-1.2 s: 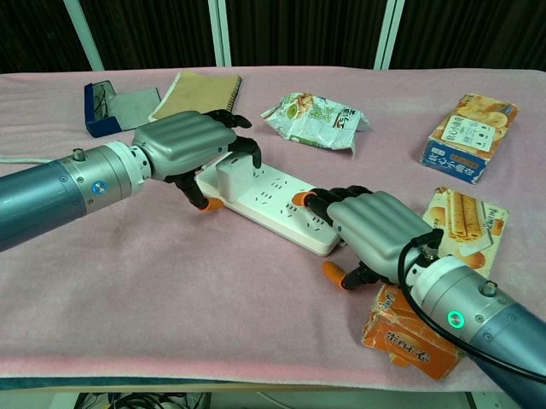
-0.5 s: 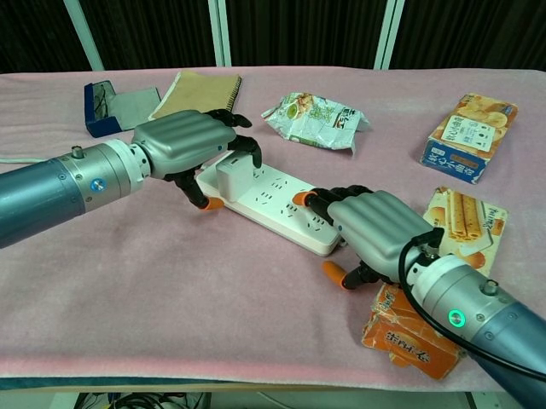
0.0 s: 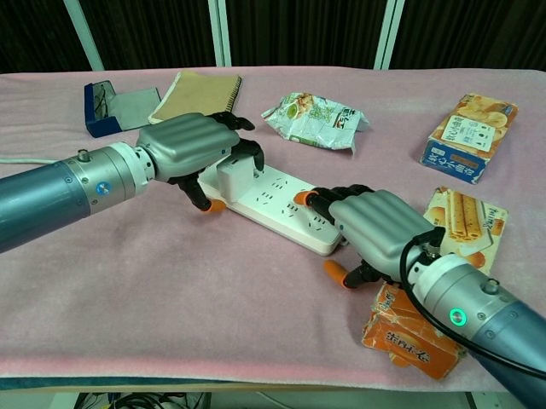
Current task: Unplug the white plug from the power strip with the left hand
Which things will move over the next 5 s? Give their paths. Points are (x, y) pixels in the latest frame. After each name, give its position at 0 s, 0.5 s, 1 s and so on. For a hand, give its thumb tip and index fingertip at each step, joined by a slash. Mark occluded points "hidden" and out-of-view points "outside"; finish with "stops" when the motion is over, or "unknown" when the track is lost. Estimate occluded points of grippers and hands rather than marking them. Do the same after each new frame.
white plug: (235, 177) (237, 177) (236, 178) (235, 179) (236, 178) (236, 176) (236, 174) (237, 167) (232, 155) (224, 149) (219, 135)
white power strip: (272, 202) (274, 202) (274, 203) (274, 204) (274, 203) (274, 203) (273, 204) (273, 201) (268, 193) (261, 193) (258, 201)
left robot hand: (224, 204)/(260, 170) (229, 203)/(263, 171) (230, 203)/(259, 175) (230, 203)/(256, 178) (230, 202)/(257, 175) (230, 201)/(257, 173) (230, 199)/(257, 174) (230, 192)/(256, 166) (224, 181)/(251, 150) (216, 176)/(243, 142) (211, 163)/(239, 129)
right robot hand: (326, 263)/(296, 199) (329, 262)/(299, 199) (331, 263)/(302, 205) (332, 262)/(304, 206) (333, 262)/(304, 206) (333, 262)/(304, 206) (333, 263)/(304, 207) (334, 262)/(305, 205) (337, 261)/(307, 202) (339, 263)/(307, 205) (337, 267)/(305, 210)

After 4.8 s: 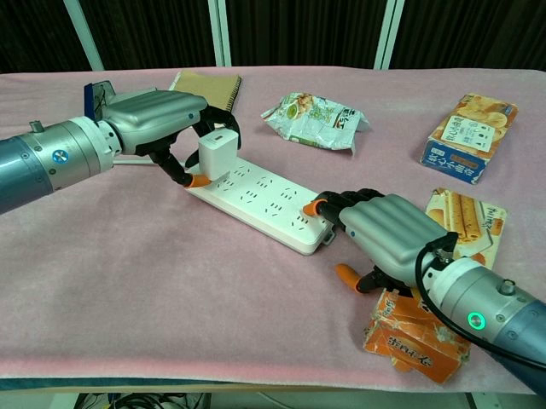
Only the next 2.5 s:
white plug: (218, 153) (221, 108) (96, 148) (61, 188) (83, 215) (87, 229)
left robot hand: (210, 180)/(237, 147) (212, 138)/(242, 102) (83, 174)/(120, 143) (32, 206)/(85, 174) (11, 222)/(97, 166) outside
right robot hand: (337, 268)/(305, 210) (336, 267)/(304, 210) (334, 200)/(306, 134) (445, 133)/(417, 64) (493, 138)/(469, 66) outside

